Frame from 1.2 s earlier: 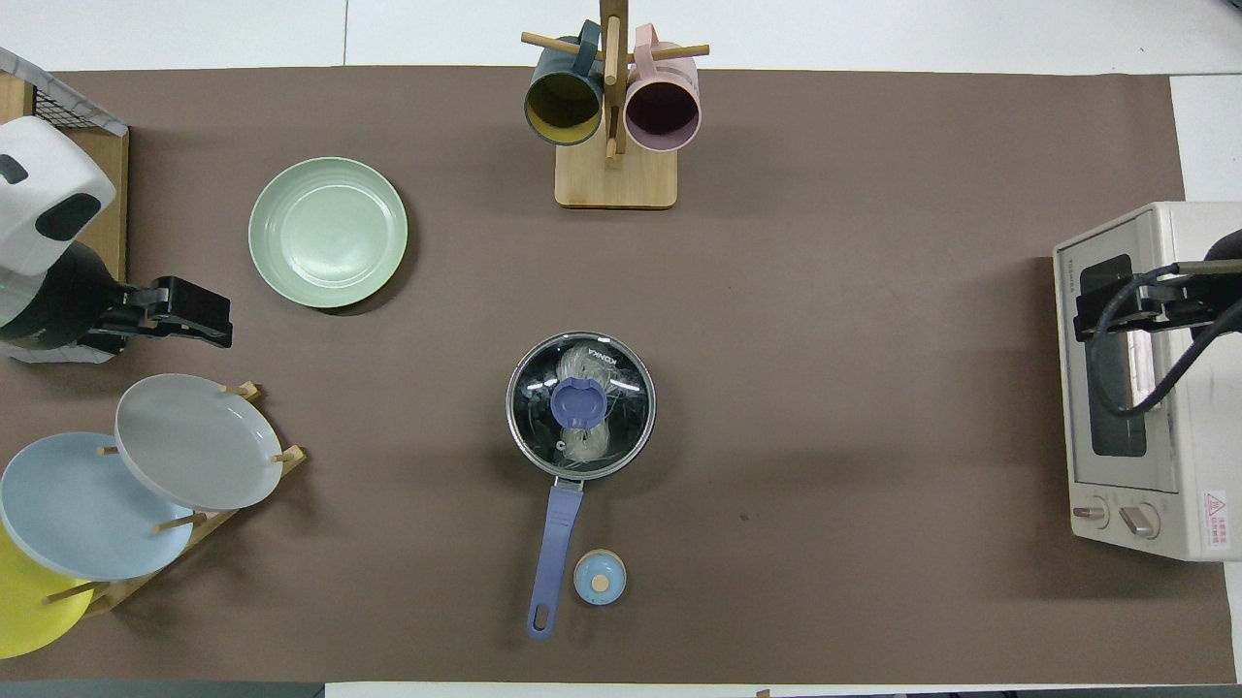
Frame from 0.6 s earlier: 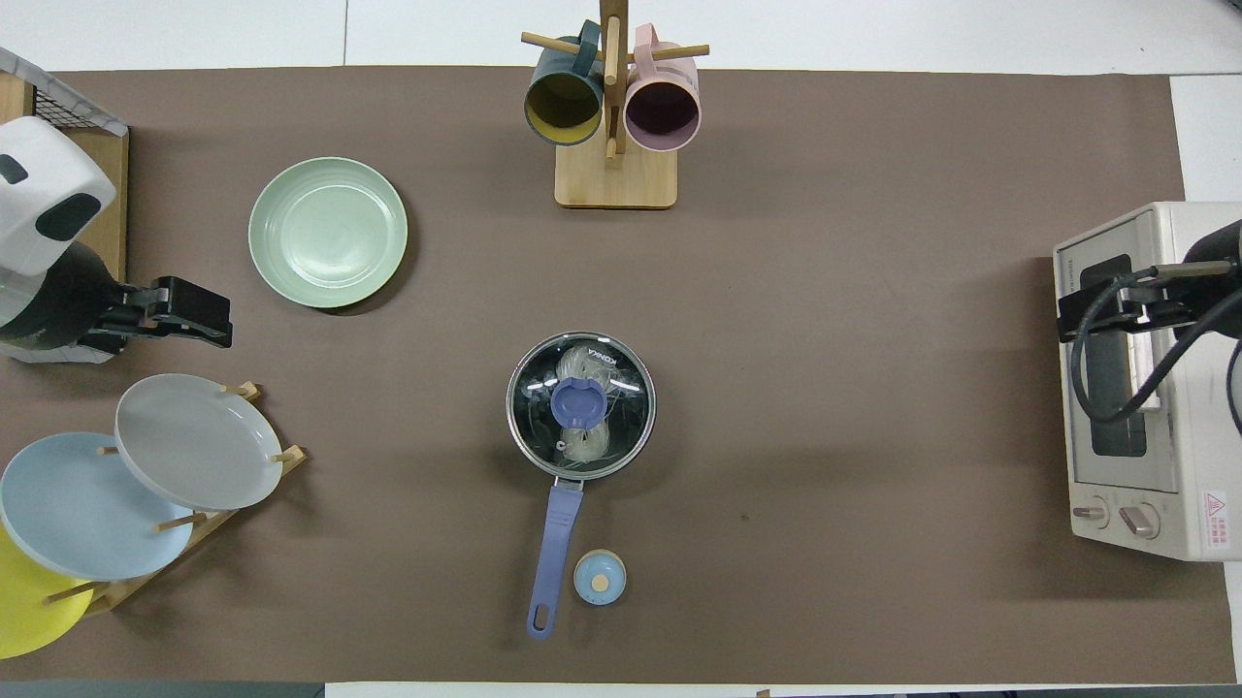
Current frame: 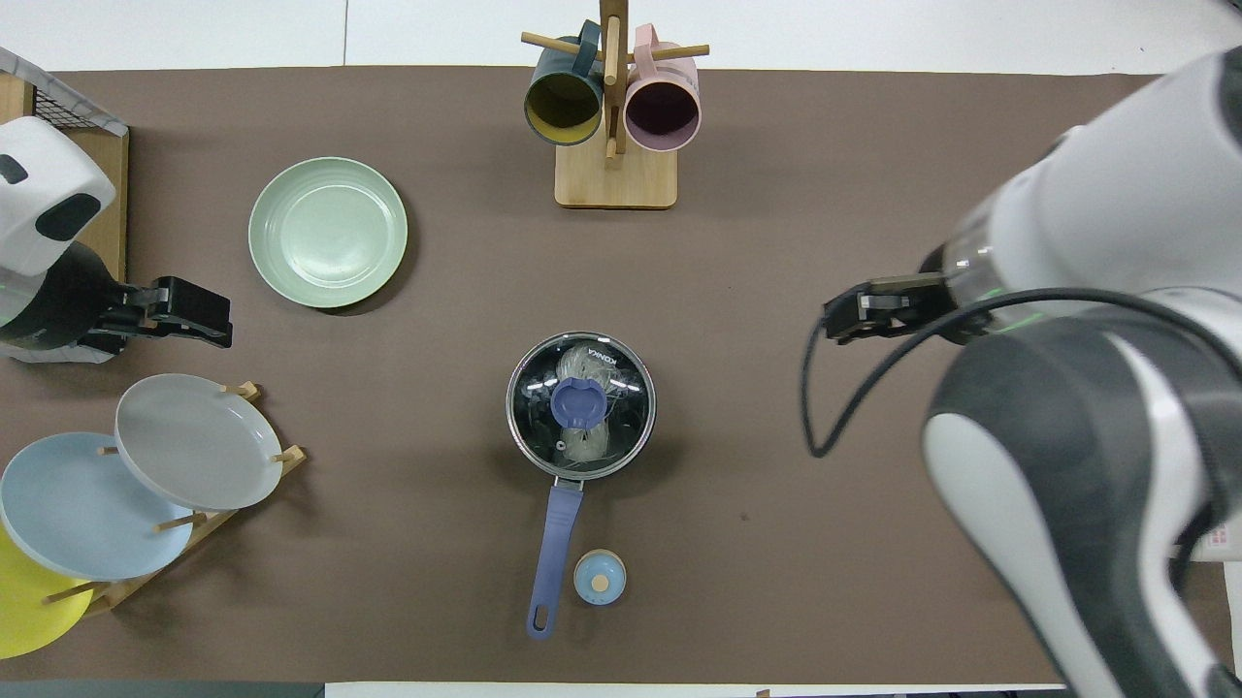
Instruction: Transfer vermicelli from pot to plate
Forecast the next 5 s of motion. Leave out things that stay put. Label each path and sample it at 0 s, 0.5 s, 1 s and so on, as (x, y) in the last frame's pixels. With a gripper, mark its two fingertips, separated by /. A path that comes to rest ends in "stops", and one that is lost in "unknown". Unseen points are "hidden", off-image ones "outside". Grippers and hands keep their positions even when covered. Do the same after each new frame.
glass lid with blue knob: (580, 403) (580, 403) (580, 403) (580, 403) hidden hidden hidden hidden (823, 287) (870, 309) (877, 335)
robot's left gripper: (219, 332)/(112, 340) (218, 332)/(112, 340) (218, 332)/(112, 340) (218, 332)/(112, 340) (218, 332)/(112, 340) (218, 331)/(112, 339) (217, 330)/(111, 338) (221, 315)/(115, 323) (435, 324)/(340, 334) (590, 373)/(516, 381) (616, 388)/(546, 398)
robot's right gripper: (933, 327)/(834, 331) (681, 355)/(592, 354) (624, 381)/(540, 379) (618, 388)/(539, 386) (611, 406)/(535, 406) (603, 408)/(549, 409) (607, 405)/(554, 406) (715, 321)/(659, 327) (868, 276)/(815, 287) (919, 303)/(870, 315) (906, 332)/(860, 344)

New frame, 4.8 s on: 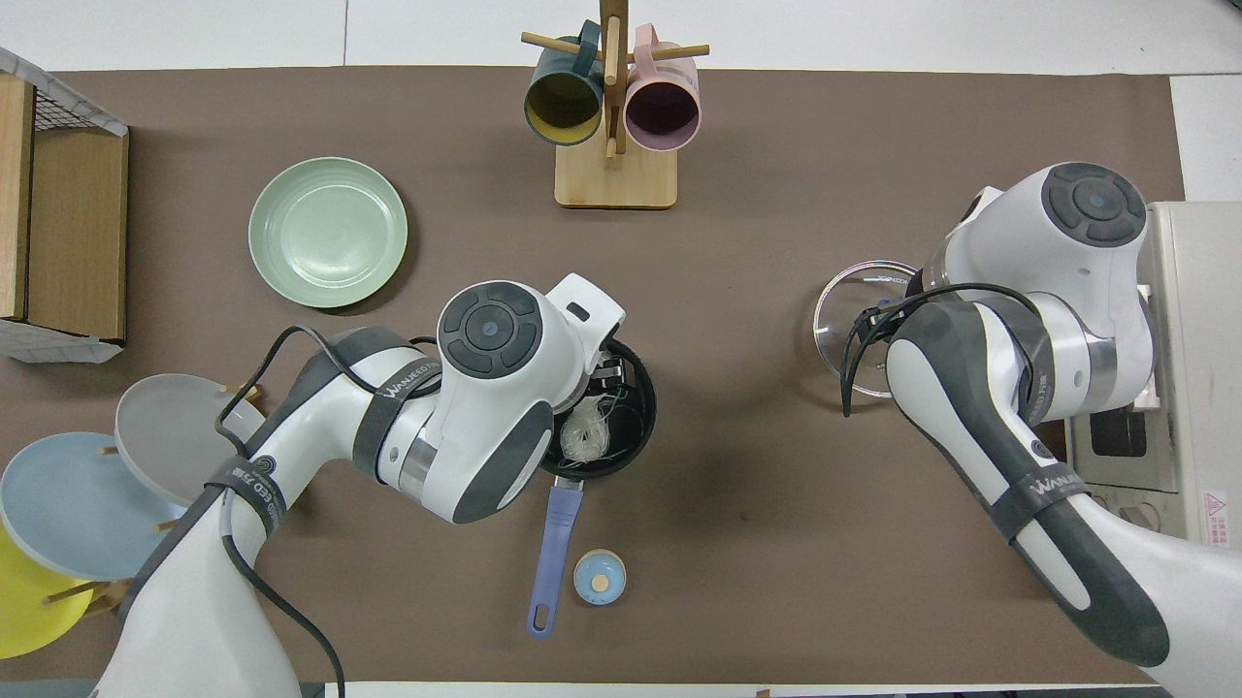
glass lid with blue knob: (879, 330) (875, 343) (874, 352) stops
white vermicelli bundle: (586, 401) (586, 401) (586, 401) (572, 398) (439, 317) (320, 240) (303, 214) (323, 216) stops
robot's left gripper: (606, 382)/(534, 391) (621, 395)/(551, 404) (606, 402)/(575, 407) (569, 391)/(554, 394) (416, 303)/(399, 308) (272, 222)/(258, 225) (298, 215)/(285, 217) (317, 217)/(302, 218) (293, 208)/(217, 213) (204, 261)/(102, 268) (206, 338)/(105, 348)
robot's right gripper: (911, 322)/(864, 334) (903, 347)/(858, 359) (921, 341)/(855, 358) (1049, 320)/(966, 333) (1171, 297)/(1068, 310) (1176, 300)/(1073, 312) (1198, 312)/(1092, 323) (1183, 311)/(1078, 324) stops

